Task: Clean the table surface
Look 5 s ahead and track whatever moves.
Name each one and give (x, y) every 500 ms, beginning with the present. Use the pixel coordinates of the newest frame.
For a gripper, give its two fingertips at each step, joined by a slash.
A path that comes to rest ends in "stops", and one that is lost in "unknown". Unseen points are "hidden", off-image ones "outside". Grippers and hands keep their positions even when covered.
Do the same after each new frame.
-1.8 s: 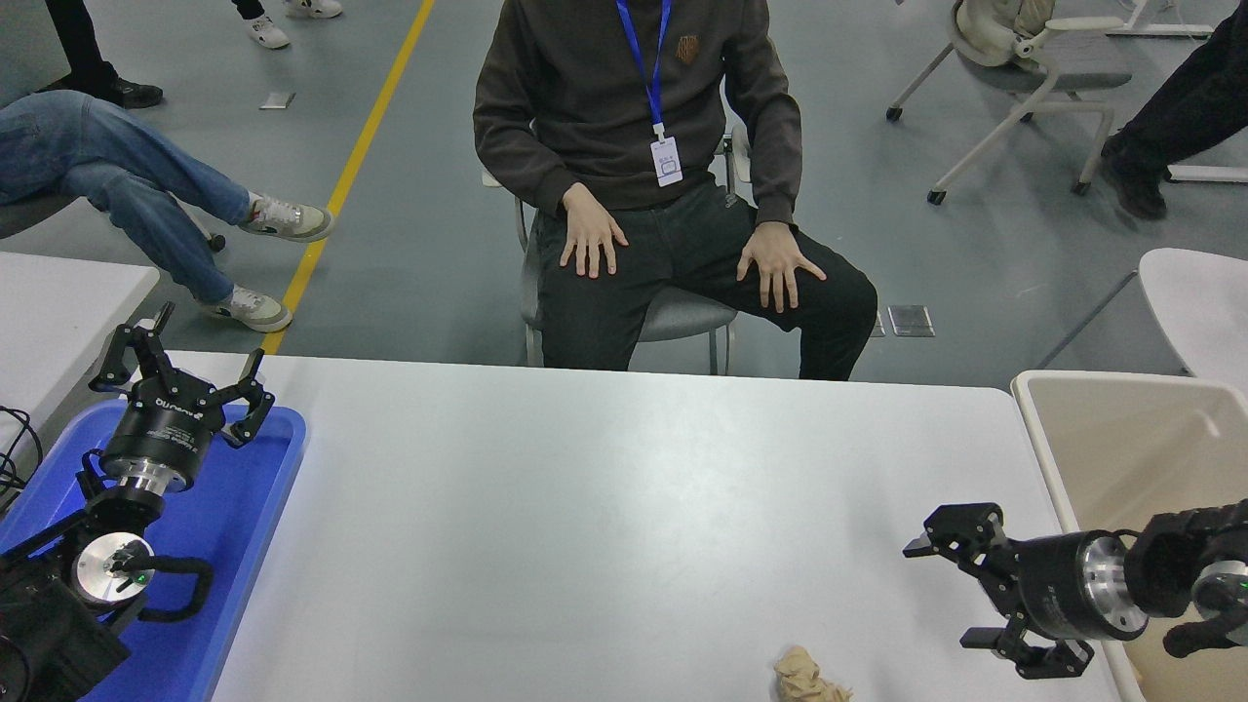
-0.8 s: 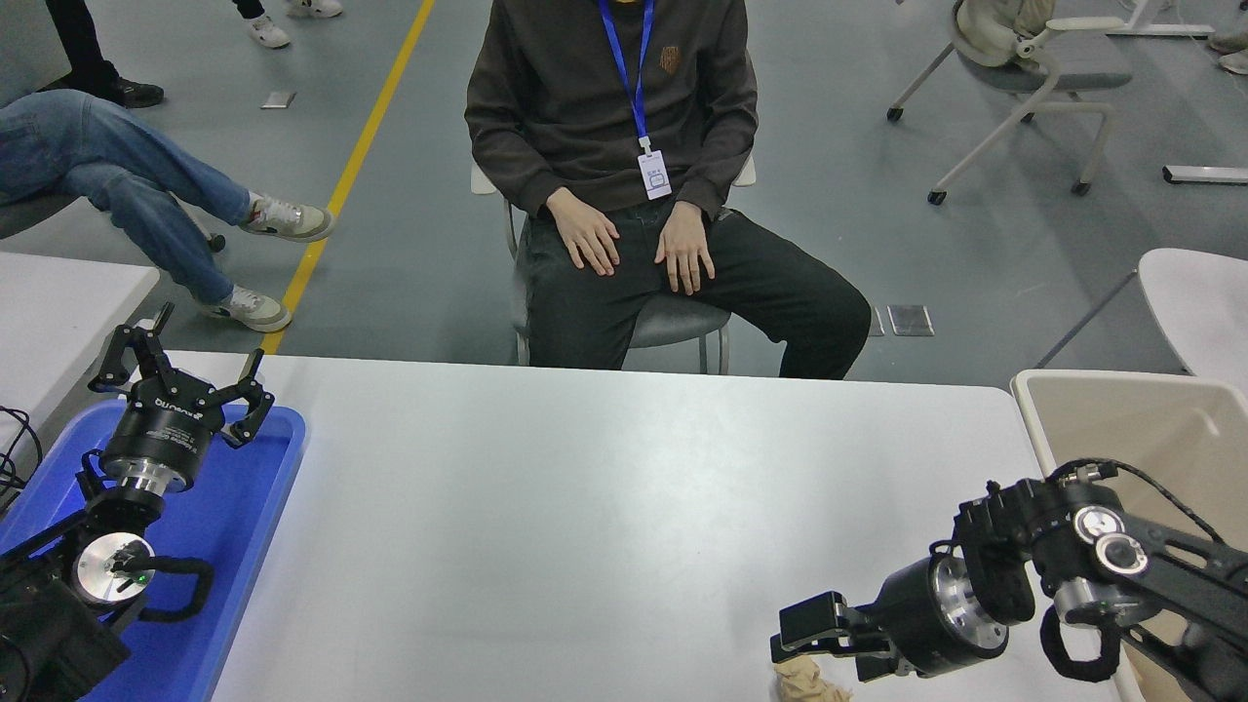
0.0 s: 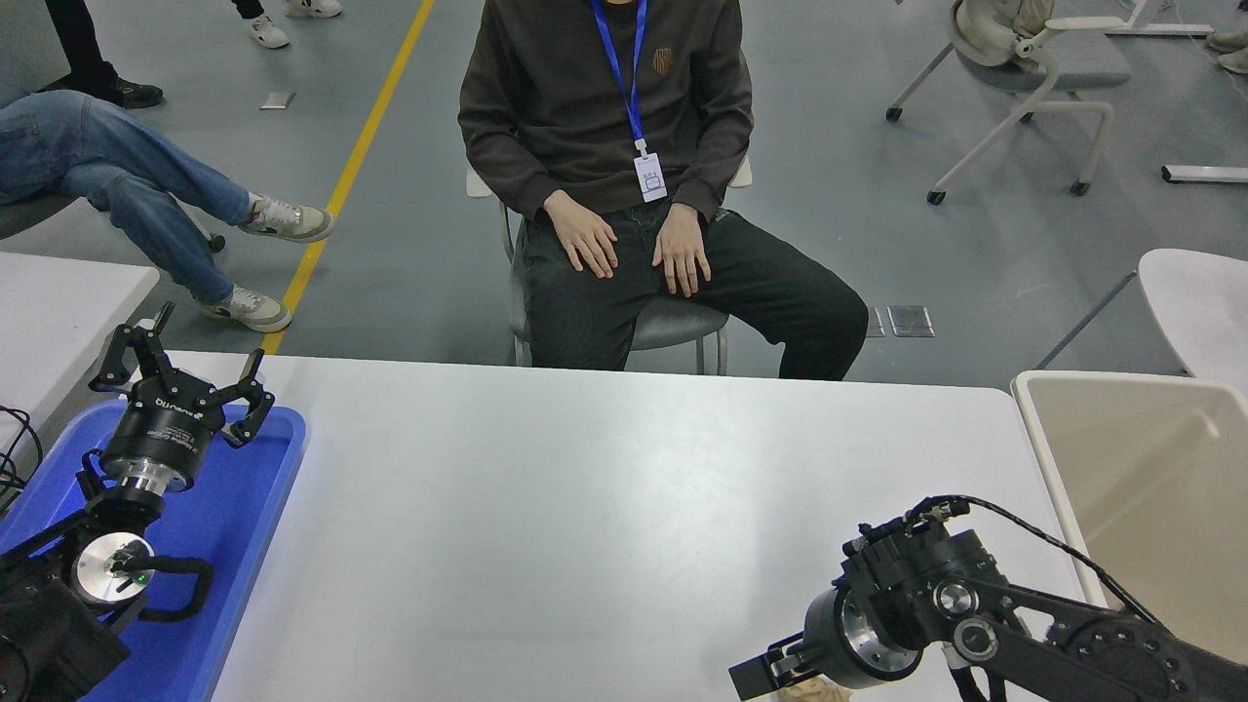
crumpled brown paper: (811, 684) (811, 684) (811, 684) (810, 688) (805, 690) (815, 664) (873, 581) (960, 464) (1037, 413) (1116, 359) (1201, 370)
robot's right gripper: (732, 684)/(807, 655) outside/(839, 683) outside/(845, 694) outside/(833, 691) outside (780, 691)/(780, 691) (841, 588)/(841, 588) (925, 466)/(925, 466) (999, 416)/(999, 416) (1066, 363)/(1066, 363) (1172, 359)/(1172, 359)

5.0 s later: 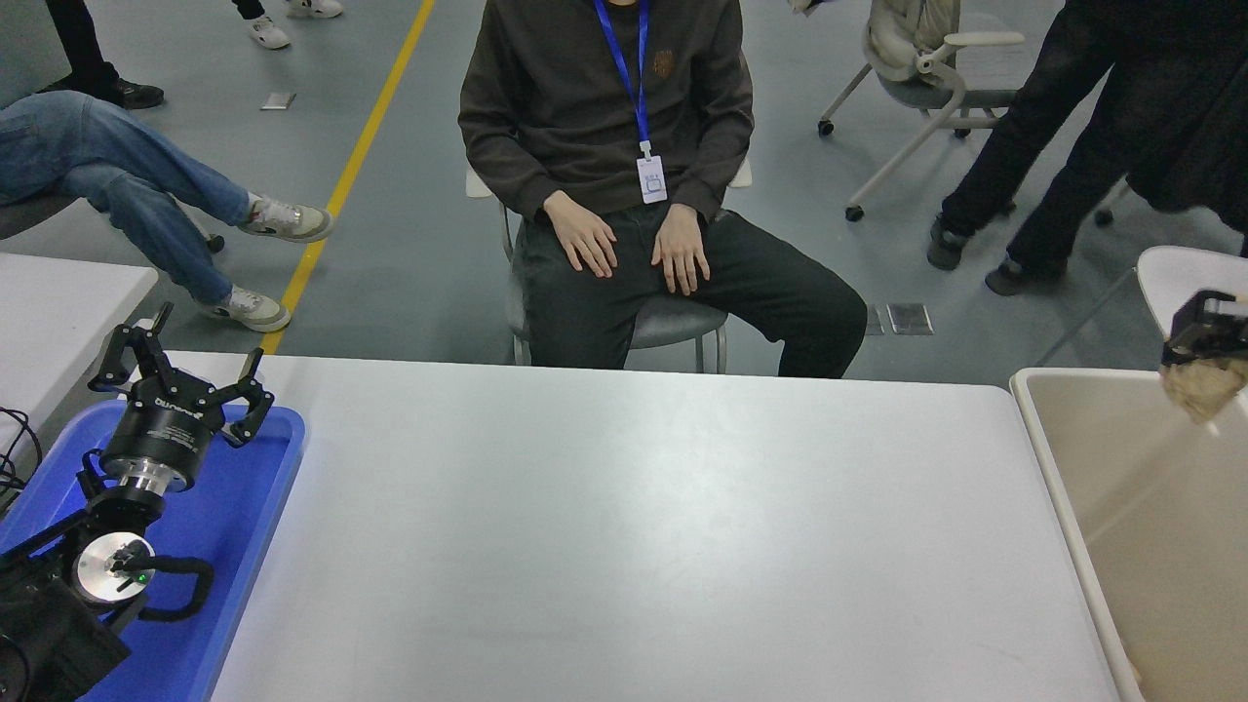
crumpled brown paper: (1203, 371) (1240, 417) (1246, 454) (1238, 485) (1214, 498) (1217, 504) (1199, 526) hidden hidden hidden hidden
robot's right gripper: (1175, 360)/(1175, 360) (1234, 399)/(1234, 399) outside (1240, 472)/(1240, 472) (1186, 497)/(1186, 497) (1191, 508)/(1191, 508) (1150, 496)/(1246, 520) (1169, 485)/outside (1206, 448)/outside (1246, 396)/outside (1189, 353)/(1155, 425)

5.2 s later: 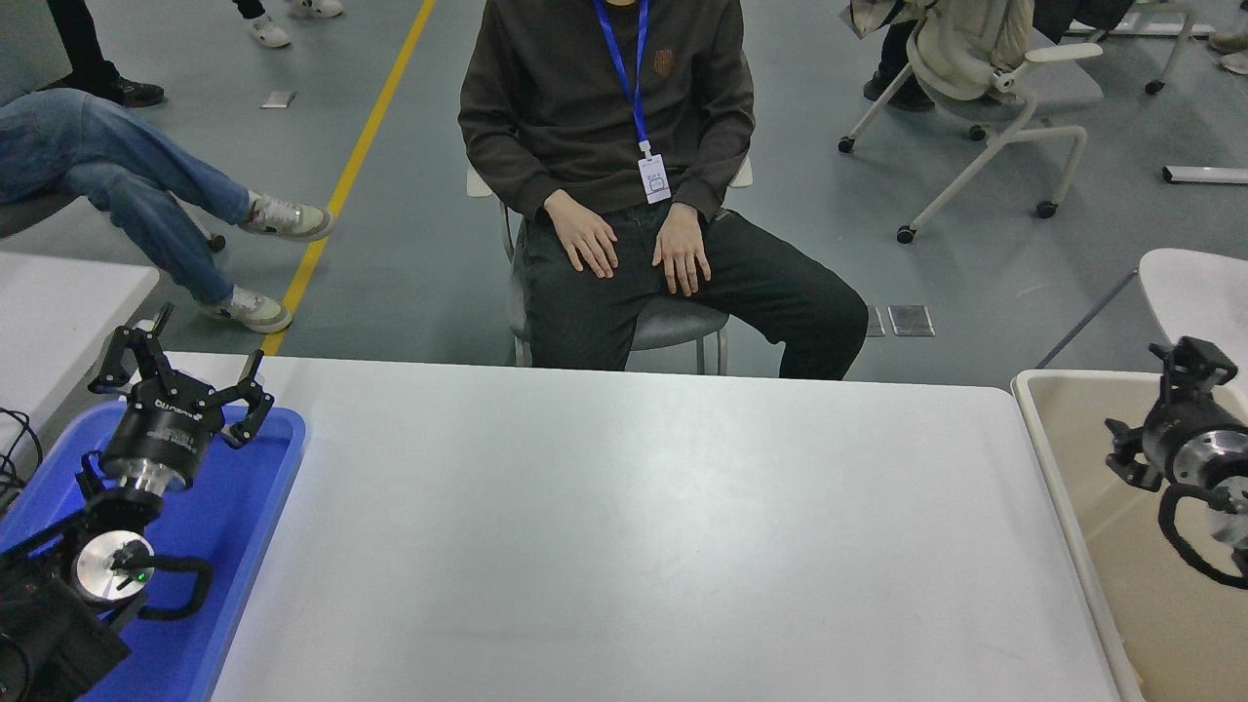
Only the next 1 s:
robot's right gripper: (1136, 342)/(1087, 408) (1044, 333)/(974, 382) (1058, 315)/(974, 351)

